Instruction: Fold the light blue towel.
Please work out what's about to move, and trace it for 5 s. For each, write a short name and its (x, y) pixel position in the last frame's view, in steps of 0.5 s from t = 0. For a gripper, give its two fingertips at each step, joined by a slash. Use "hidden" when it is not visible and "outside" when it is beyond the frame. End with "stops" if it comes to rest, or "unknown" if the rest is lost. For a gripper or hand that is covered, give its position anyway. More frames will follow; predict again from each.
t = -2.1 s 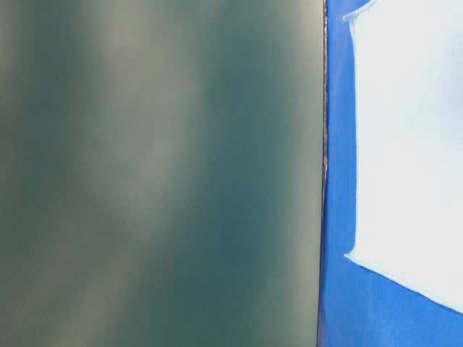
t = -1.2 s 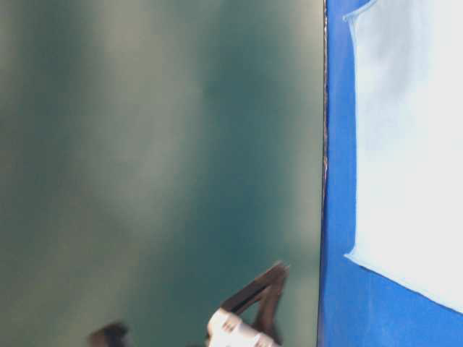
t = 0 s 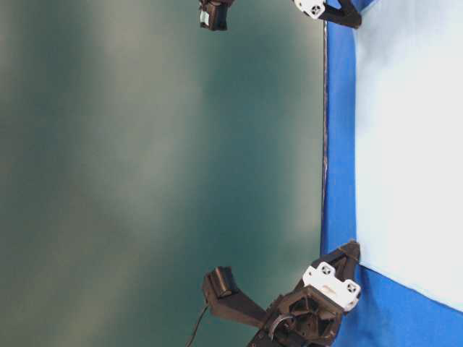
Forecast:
light blue towel: (412, 143) (407, 145) (402, 144) (417, 149) (433, 153) (434, 153) (434, 153) (434, 153) (434, 153) (434, 153) (422, 157)
left gripper: (354, 242)/(359, 247) (339, 247)/(344, 252) (335, 254)/(341, 258) (372, 278)/(379, 285) (443, 302)/(452, 312) (449, 302)/(459, 310) (404, 286)/(430, 297) (367, 266)/(399, 275) (392, 262)/(421, 267) (410, 261)/(424, 266) (390, 270)/(395, 276)
right gripper: (357, 27)/(360, 24) (344, 30)/(347, 26) (327, 27)/(331, 24) outside outside outside outside outside outside outside outside

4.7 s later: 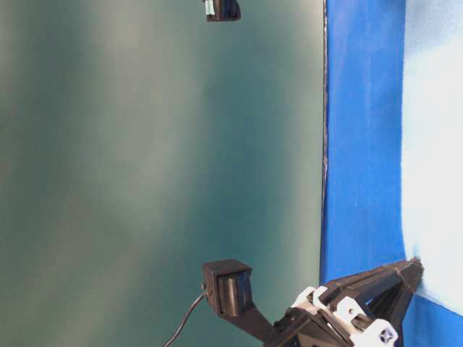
light blue towel: (434, 153) (414, 159) (369, 162) (354, 157) (359, 120) (355, 82) (364, 42) (389, 9) (412, 68) (409, 95) (411, 109)
left gripper: (416, 261)/(422, 267) (373, 276)/(376, 283) (293, 282)/(299, 289) (257, 252)/(265, 259) (258, 141)/(268, 148) (264, 48)/(275, 56) outside outside (428, 61)/(438, 69) (443, 125)/(456, 141) (422, 172)/(452, 198)
right gripper: outside outside outside (273, 27)/(278, 22) (252, 77)/(256, 72) (240, 118)/(243, 115) outside outside (289, 138)/(293, 134) (296, 158)/(300, 154) (294, 151)/(298, 147)

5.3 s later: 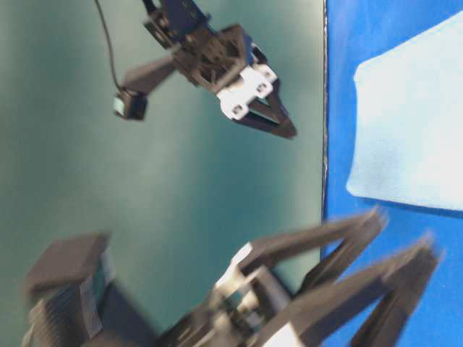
light blue towel: (412, 121) (412, 121) (412, 121) (412, 121) (412, 121) (412, 122) (406, 124) (391, 124) (372, 122) (394, 120) (425, 119)
left gripper: (381, 215)/(433, 247) (258, 288)/(279, 316) (209, 316)/(221, 333) (235, 273)/(248, 283) (322, 188)/(328, 192) (361, 175)/(367, 179) (350, 179)/(354, 183) (320, 177)/(324, 182) (282, 180)/(287, 185) (348, 189)/(355, 194) (435, 199)/(443, 204)
right gripper: (291, 137)/(295, 134) (242, 78)/(247, 75) (216, 30)/(223, 26) (242, 39)/(248, 35) (323, 75)/(327, 71) (364, 88)/(368, 84) (350, 88)/(354, 83) (319, 80)/(323, 75) (282, 70)/(287, 66) (342, 55)/(348, 50) (421, 39)/(428, 32)

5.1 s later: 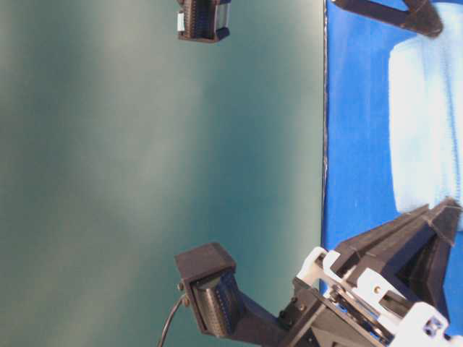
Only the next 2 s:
left gripper: (449, 200)/(457, 206) (439, 208)/(461, 214) outside outside outside
right gripper: (434, 36)/(441, 30) (445, 35)/(454, 27) outside outside outside

